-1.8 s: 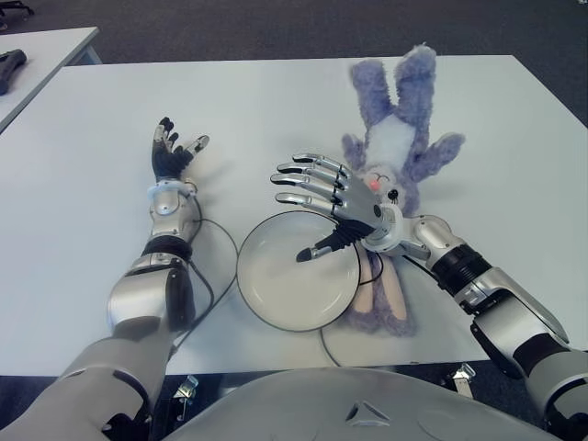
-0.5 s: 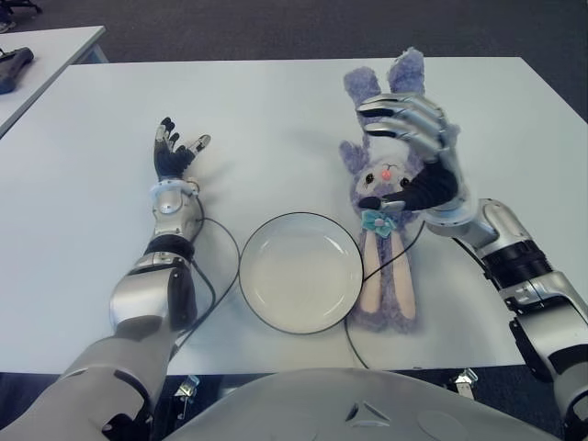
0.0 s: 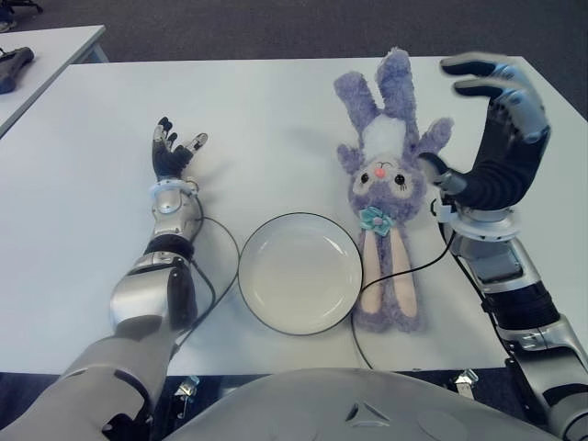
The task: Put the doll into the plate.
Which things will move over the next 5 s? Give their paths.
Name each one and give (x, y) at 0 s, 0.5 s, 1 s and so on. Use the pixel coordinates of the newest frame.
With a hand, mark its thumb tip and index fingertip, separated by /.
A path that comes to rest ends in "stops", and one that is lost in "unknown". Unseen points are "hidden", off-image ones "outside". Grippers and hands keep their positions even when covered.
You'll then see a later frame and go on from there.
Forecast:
right robot hand: (421, 157)/(455, 87) (510, 93)/(494, 86) (493, 141)/(492, 102) (476, 190)/(490, 118) (451, 196)/(469, 128) (438, 191)/(454, 132) (429, 190)/(443, 138) (429, 190)/(442, 140) (434, 179)/(447, 131) (444, 175)/(464, 119) (459, 165)/(491, 98)

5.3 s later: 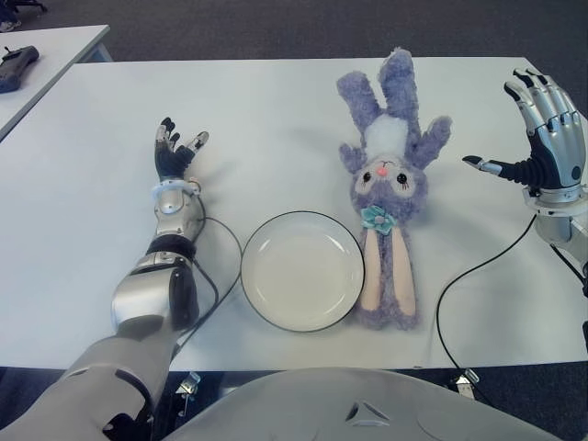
right robot hand: (463, 159)/(505, 85) (458, 153)/(500, 76) (436, 165)/(459, 87) (413, 169)/(430, 89) (398, 169)/(410, 95) (385, 171)/(392, 105) (379, 176)/(379, 118) (372, 191)/(370, 128) (371, 196)/(368, 134) (369, 206)/(365, 146) (367, 215)/(362, 158)

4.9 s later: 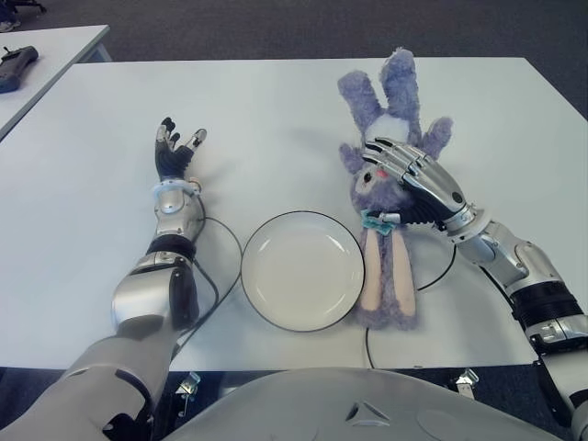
right robot hand: (367, 214)/(362, 156) (367, 220)/(362, 164) (369, 230)/(365, 170) (372, 222)/(364, 180) (375, 215)/(364, 190) (378, 210)/(365, 195) (381, 207)/(367, 196) (383, 206)/(368, 196) (382, 209)/(371, 181) (380, 212)/(375, 163) (394, 192)/(397, 138)

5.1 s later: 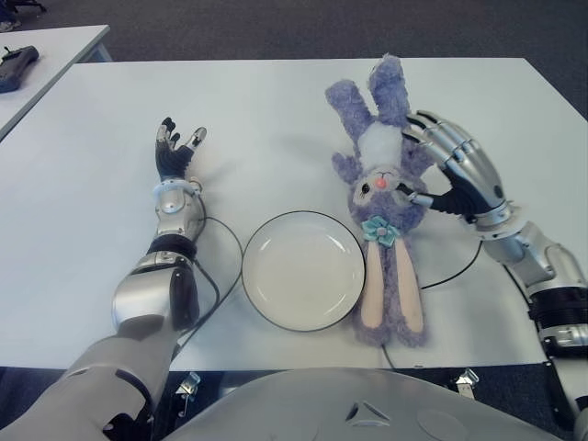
left robot hand: (203, 129)/(164, 126) (202, 129)/(163, 126) (202, 129)/(162, 126) (200, 129)/(161, 126) (201, 129)/(163, 126) (198, 127)/(162, 126) (197, 126)/(162, 126) (195, 125)/(162, 126) stops
right robot hand: (398, 186)/(402, 133) (427, 174)/(436, 118) (443, 176)/(450, 127) (468, 179)/(479, 127) (461, 194)/(469, 142) (465, 204)/(471, 153) (462, 215)/(465, 168) (450, 223)/(451, 175) (435, 224)/(436, 175) (419, 222)/(420, 171) (415, 217)/(413, 165)

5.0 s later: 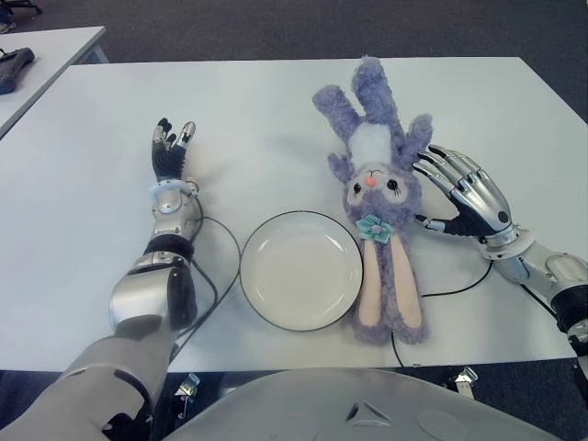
purple plush rabbit doll: (379, 192) (375, 191) (374, 189) (373, 186) (373, 185) (376, 186) (379, 186) (376, 186) (367, 194) (363, 198) (362, 197)
right robot hand: (415, 217)/(413, 165) (410, 212)/(410, 159) (409, 207)/(410, 155) (408, 202)/(411, 152) (408, 199)/(411, 150) (412, 205)/(411, 155) (408, 216)/(411, 168) (401, 226)/(404, 176) (397, 236)/(397, 183) (393, 240)/(392, 186) (392, 235)/(391, 184)

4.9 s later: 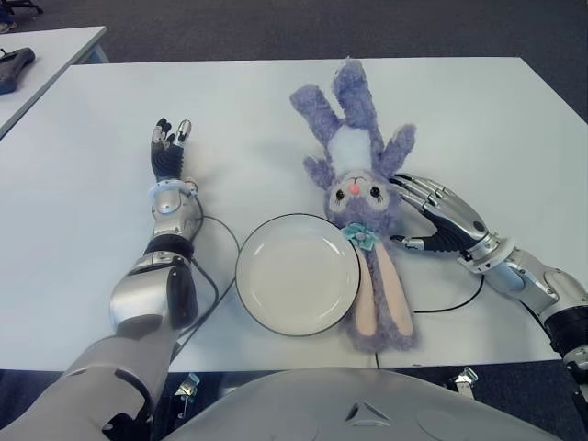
right robot hand: (390, 238)/(390, 186) (396, 222)/(393, 179) (416, 197)/(422, 155) (432, 175)/(446, 135) (431, 172)/(445, 132) (420, 174)/(433, 131) (396, 185)/(408, 128) (394, 185)/(402, 132) (393, 180)/(399, 132) (391, 178)/(396, 133) (390, 177)/(393, 133)

